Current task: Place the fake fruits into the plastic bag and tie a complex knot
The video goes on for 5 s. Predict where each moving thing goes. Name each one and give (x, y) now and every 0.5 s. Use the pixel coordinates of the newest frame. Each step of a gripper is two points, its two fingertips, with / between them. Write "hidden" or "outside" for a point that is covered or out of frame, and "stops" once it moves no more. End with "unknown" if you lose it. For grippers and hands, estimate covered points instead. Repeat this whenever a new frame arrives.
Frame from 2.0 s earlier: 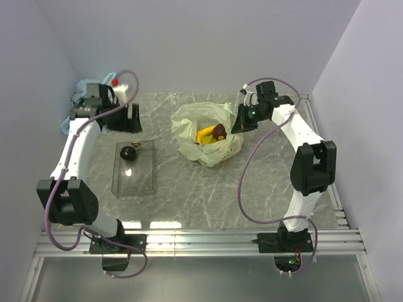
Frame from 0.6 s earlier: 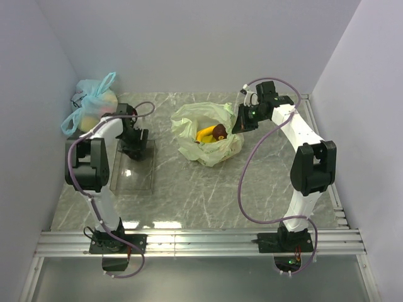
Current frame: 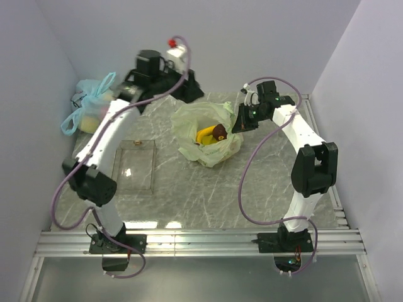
dark round fake fruit: (191, 94) (203, 132) hidden hidden hidden hidden hidden hidden hidden hidden hidden
robot's left gripper: (191, 86)/(203, 93) (201, 123)/(213, 132) (204, 97)/(214, 115) (213, 102)/(217, 121) (222, 109)/(223, 111) (204, 91)/(214, 106) (213, 109)/(222, 113) (220, 111)/(223, 113) (220, 109)/(225, 111) (222, 113)/(222, 113) (218, 113)/(218, 113)
robot's right gripper: (232, 132)/(232, 132) (232, 133)/(232, 133) (229, 135)/(229, 135) (226, 139)/(226, 139) (225, 142)/(225, 142) (228, 138)/(228, 138) (228, 137)/(228, 137) (227, 140)/(227, 140) (227, 139)/(227, 139) (227, 139)/(227, 139) (229, 136)/(243, 125)

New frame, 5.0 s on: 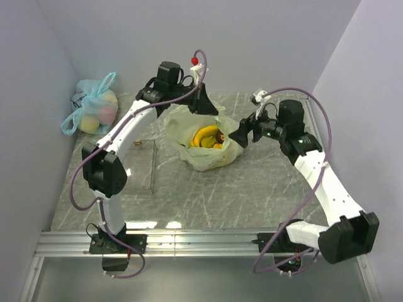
robot's left gripper: (218, 113)/(218, 113) (219, 110)/(219, 110) (220, 108)/(220, 108) (200, 93)/(206, 99) (207, 121)/(209, 125) (211, 135)/(212, 137) (212, 136)/(213, 137) (213, 137)/(213, 138) (213, 135)/(213, 137) (208, 127)/(211, 132) (201, 89)/(211, 97)
robot's right gripper: (229, 134)/(242, 122) (209, 130)/(218, 112) (209, 131)/(209, 131) (216, 136)/(216, 136) (219, 133)/(219, 133) (216, 128)/(220, 126) (211, 119)/(214, 119) (207, 119)/(213, 120) (205, 117)/(212, 118) (206, 121)/(206, 121) (207, 120)/(207, 120)

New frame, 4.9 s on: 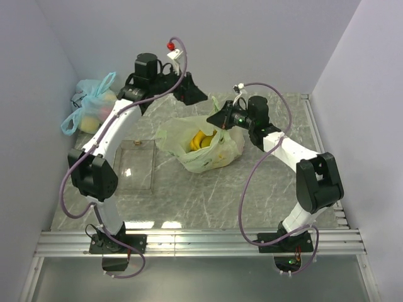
light green plastic bag: (201, 142) (201, 143) (202, 141) (205, 141) (215, 145) (214, 143) (213, 143) stops
yellow fake banana bunch: (202, 142) (202, 142) (201, 140) (203, 137) (210, 142) (208, 139) (207, 138) (208, 136) (209, 133) stops
robot's left gripper: (198, 89)/(207, 97) (210, 102)/(219, 104) (219, 97)/(219, 97) (220, 97)/(220, 97) (190, 78)/(199, 85) (172, 109)/(180, 128) (188, 119)/(196, 134) (191, 110)/(191, 110) stops
robot's right gripper: (207, 119)/(207, 119) (205, 122)/(205, 122) (205, 118)/(206, 118) (206, 125)/(206, 125) (231, 140)/(231, 140) (228, 133)/(228, 133) (226, 135)/(226, 135) (221, 125)/(227, 125) (221, 102)/(232, 95) (192, 118)/(201, 102) (177, 126)/(183, 111)

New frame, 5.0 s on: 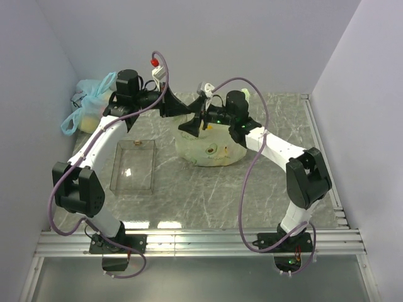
robot's left gripper: (191, 111)/(191, 111) (191, 105)/(191, 105) (186, 95)/(191, 98) (161, 112)/(172, 121) (177, 119)/(190, 124) (193, 121)/(193, 121) (190, 119)/(190, 119) (191, 122)/(191, 122) (192, 121)/(192, 121) (194, 125)/(194, 125) (205, 136)/(205, 136)
robot's right gripper: (177, 127)/(183, 111) (178, 128)/(183, 121) (193, 143)/(193, 143) (194, 135)/(194, 135) (194, 140)/(194, 140) (196, 144)/(199, 142) (235, 124)/(245, 119) (239, 142)/(246, 143) (226, 134)/(228, 134) (225, 137)/(225, 137) (214, 132)/(214, 132)

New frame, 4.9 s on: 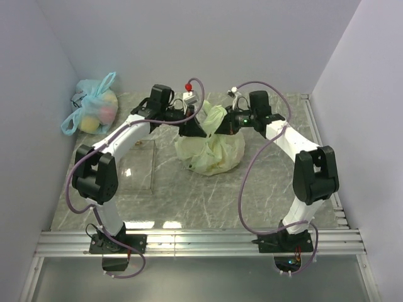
robot's left gripper: (206, 135)/(206, 135) (207, 134)/(207, 134) (209, 134)/(209, 134) (213, 140)/(213, 140) (187, 106)/(195, 117) (193, 106)/(202, 117) (201, 117)/(201, 117) (203, 116)/(203, 116) (213, 140)/(213, 140) (214, 149)/(214, 149) (220, 134)/(220, 134)
robot's right gripper: (213, 131)/(213, 131) (215, 140)/(217, 139) (212, 142)/(218, 137) (214, 138)/(214, 137) (213, 135)/(213, 135) (212, 137)/(212, 137) (211, 136)/(211, 136) (209, 132)/(211, 131) (208, 131)/(208, 131) (217, 142)/(217, 142) (217, 131)/(217, 131)

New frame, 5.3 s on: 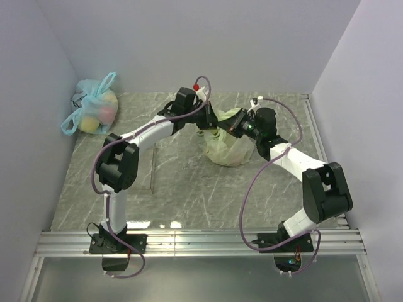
light green plastic bag: (226, 141) (226, 143) (227, 142) (226, 144) (220, 151) (218, 155) (218, 157) (219, 155) stops
robot's left gripper: (223, 127)/(223, 127) (222, 137)/(222, 137) (222, 135)/(222, 135) (223, 134)/(223, 134) (224, 134)/(224, 134) (223, 142)/(223, 142) (224, 147)/(224, 147) (225, 143)/(225, 143) (224, 145)/(224, 145) (225, 144)/(225, 144) (225, 142)/(225, 142)
robot's right gripper: (216, 124)/(216, 124) (211, 137)/(222, 137) (238, 115)/(244, 115) (219, 130)/(227, 133) (206, 135)/(212, 140) (211, 136)/(217, 140) (209, 136)/(216, 140) (223, 139)/(229, 141) (224, 137)/(224, 137) (219, 134)/(220, 134) (213, 128)/(215, 129)

